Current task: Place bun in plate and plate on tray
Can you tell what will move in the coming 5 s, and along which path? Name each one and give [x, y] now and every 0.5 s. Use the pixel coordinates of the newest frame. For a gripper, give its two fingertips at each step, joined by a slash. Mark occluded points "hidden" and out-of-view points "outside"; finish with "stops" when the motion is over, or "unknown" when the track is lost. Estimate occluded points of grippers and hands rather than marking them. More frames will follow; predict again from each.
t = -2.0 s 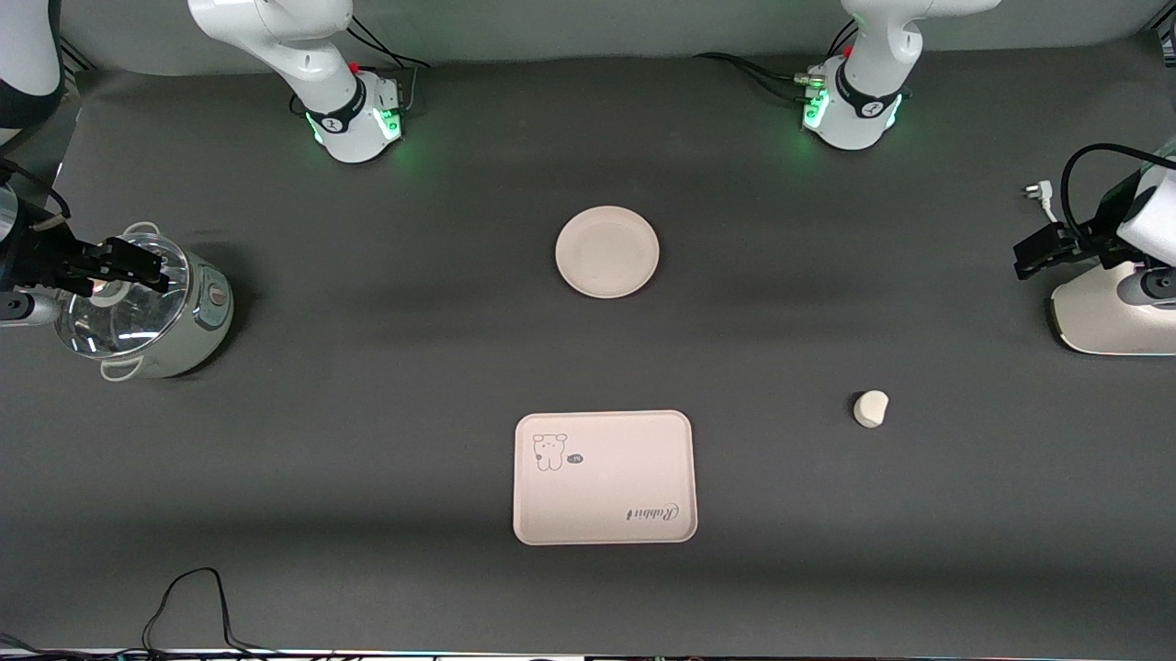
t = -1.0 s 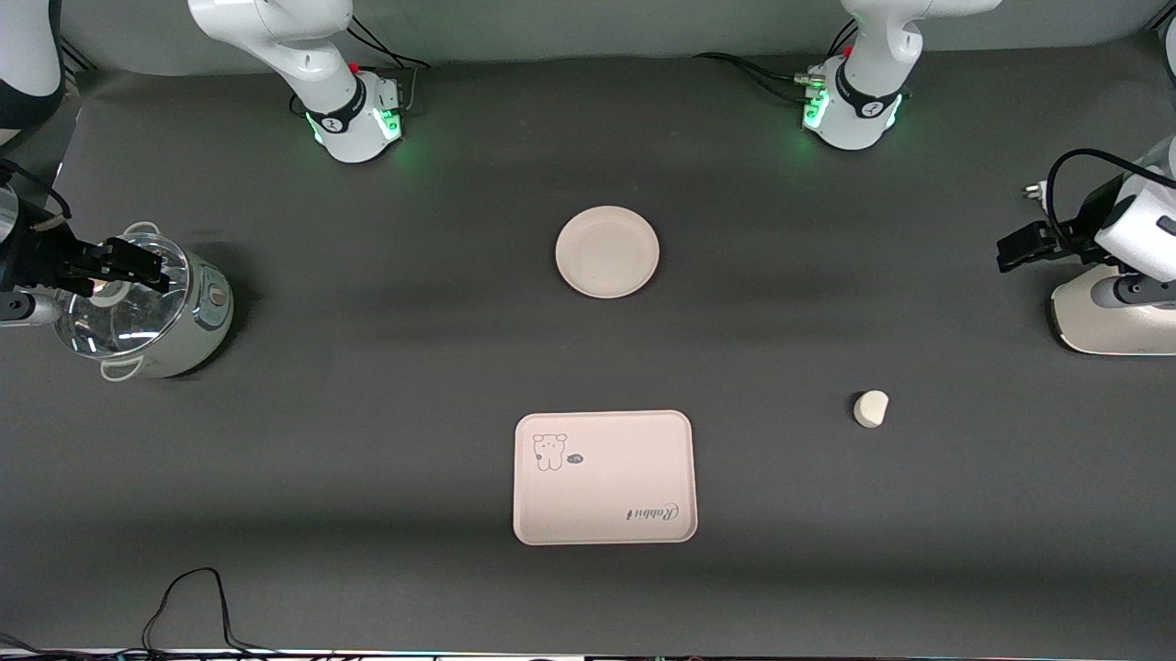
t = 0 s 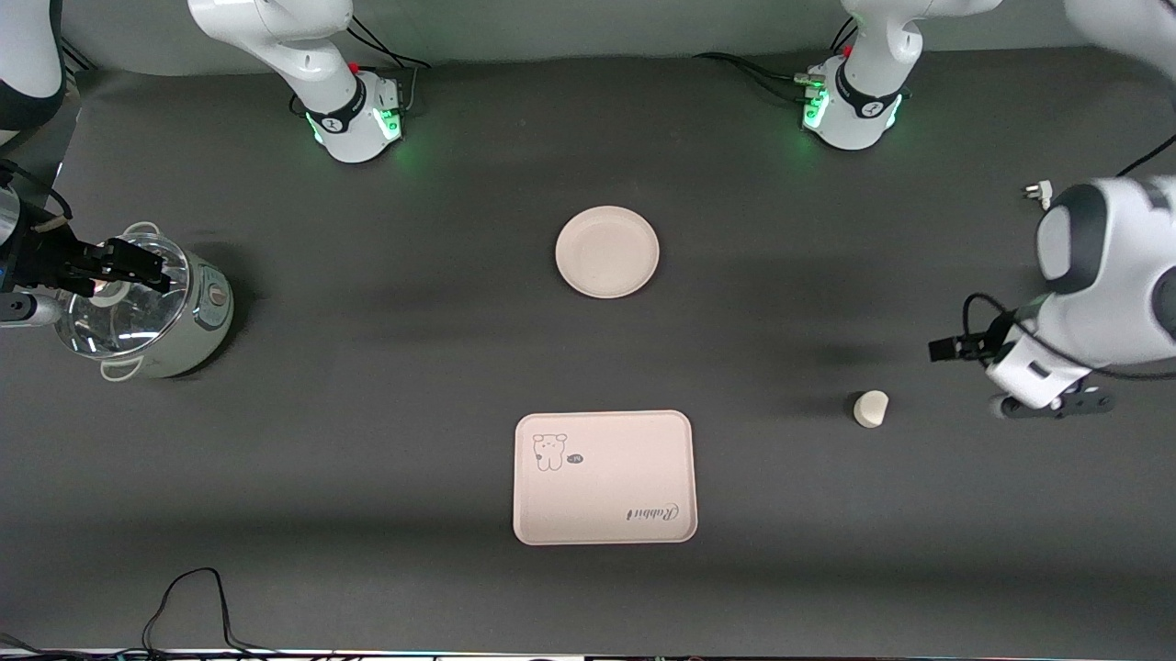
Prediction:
small white bun: [871, 408] [871, 408] [871, 408] [871, 408] [885, 386] [934, 313] [976, 241] hidden hidden hidden hidden
robot's left gripper: [939, 352]/[1001, 346] [887, 396]/[940, 392] [855, 414]/[904, 411] [849, 415]/[886, 412] [864, 400]/[890, 398] [912, 329]/[939, 327] [955, 231]/[984, 229] [811, 218]/[839, 213] [640, 234]/[663, 227] [602, 250]/[622, 243] [592, 256]/[623, 245]

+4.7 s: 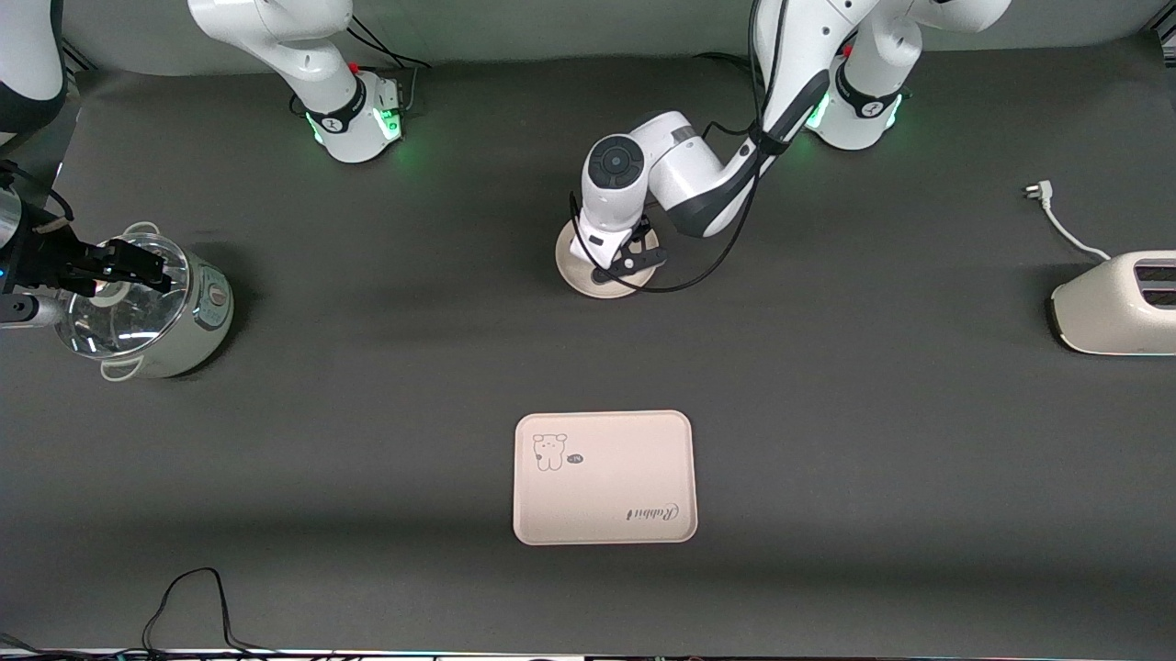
robot's left gripper: [598, 254]/[619, 247] [584, 259]/[627, 243] [656, 277]/[706, 255] [860, 305]/[920, 282] [974, 287]/[1046, 270] [1015, 272]/[1089, 257] [1024, 270]/[1099, 255] [1023, 266]/[1099, 251] [1027, 257]/[1103, 242] stops
robot's right gripper: [97, 290]/[166, 286] [99, 290]/[167, 286] [112, 283]/[179, 278] [207, 262]/[273, 248] [405, 193]/[472, 185] [522, 129]/[587, 121] [516, 147]/[578, 141] [526, 208]/[578, 205] [535, 245]/[581, 242] [543, 267]/[586, 262] [547, 268]/[582, 265]

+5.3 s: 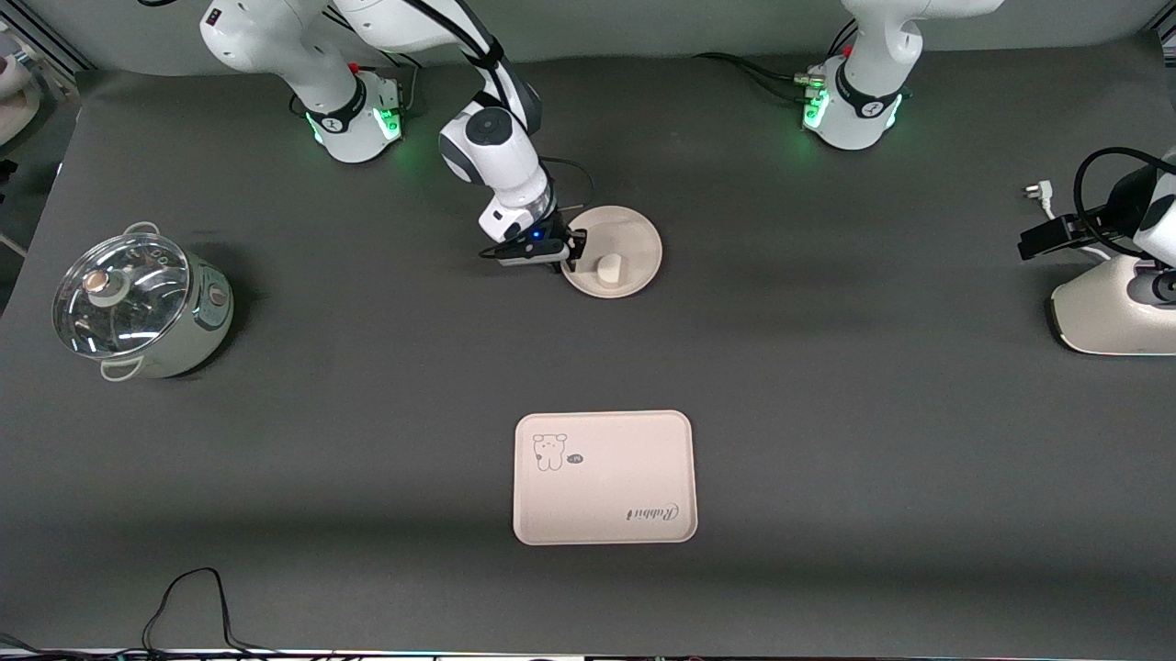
small white bun: [610, 270] [608, 279] [607, 289] [596, 274] [599, 340] [604, 449] [603, 491] [603, 503] stops
round cream plate: [610, 252] [609, 260] [608, 269] [601, 252] [604, 316] [612, 419] [613, 462] [610, 477] stops
robot's left gripper: [1025, 251]/[1100, 236] [1025, 251]/[1099, 235] [1023, 249]/[1097, 233] [1020, 246]/[1094, 230] [1014, 246]/[1086, 231] [1013, 246]/[1085, 231] [1013, 246]/[1085, 231] [1012, 246]/[1084, 231] [1011, 246]/[1083, 231] [1011, 244]/[1083, 230] [996, 246]/[1068, 234]
robot's right gripper: [559, 270]/[573, 269] [565, 270]/[567, 270] [556, 271]/[558, 271] [541, 255]/[544, 254] [543, 313]/[545, 313] [547, 421]/[549, 421] [549, 462]/[552, 462] [553, 472]/[555, 472] [546, 470]/[564, 472] [520, 455]/[567, 460] [405, 411]/[463, 418]

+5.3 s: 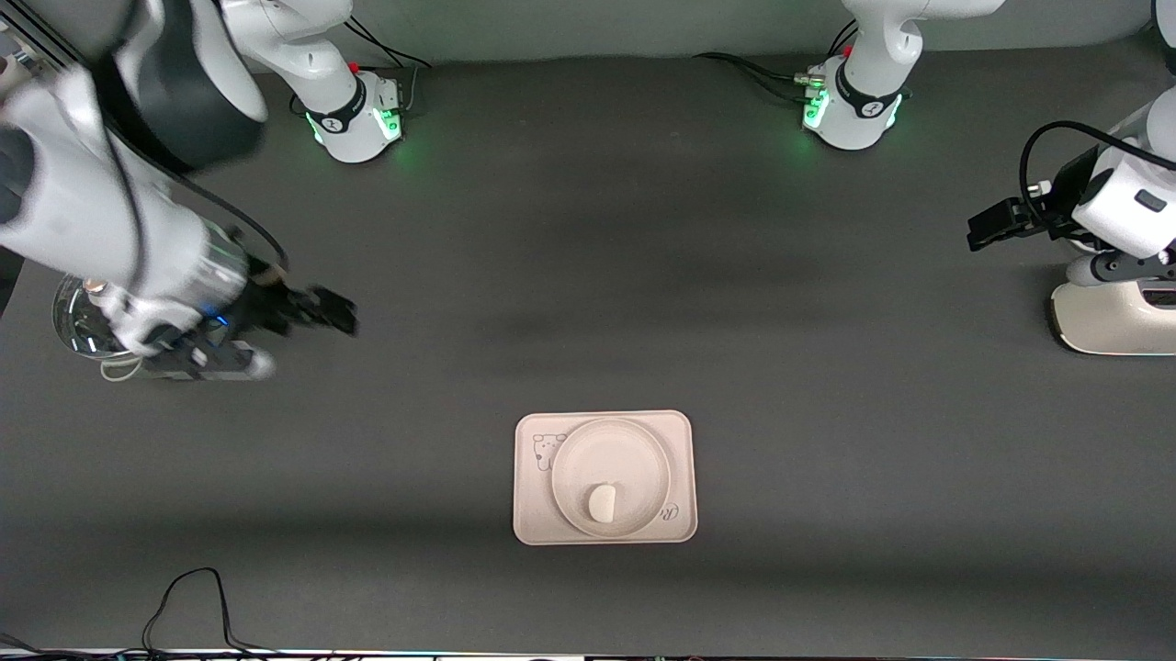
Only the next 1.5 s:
robot's right gripper: [298, 335]/[359, 335] [156, 281]/[223, 276] [119, 284]/[187, 280] [110, 282]/[177, 280]

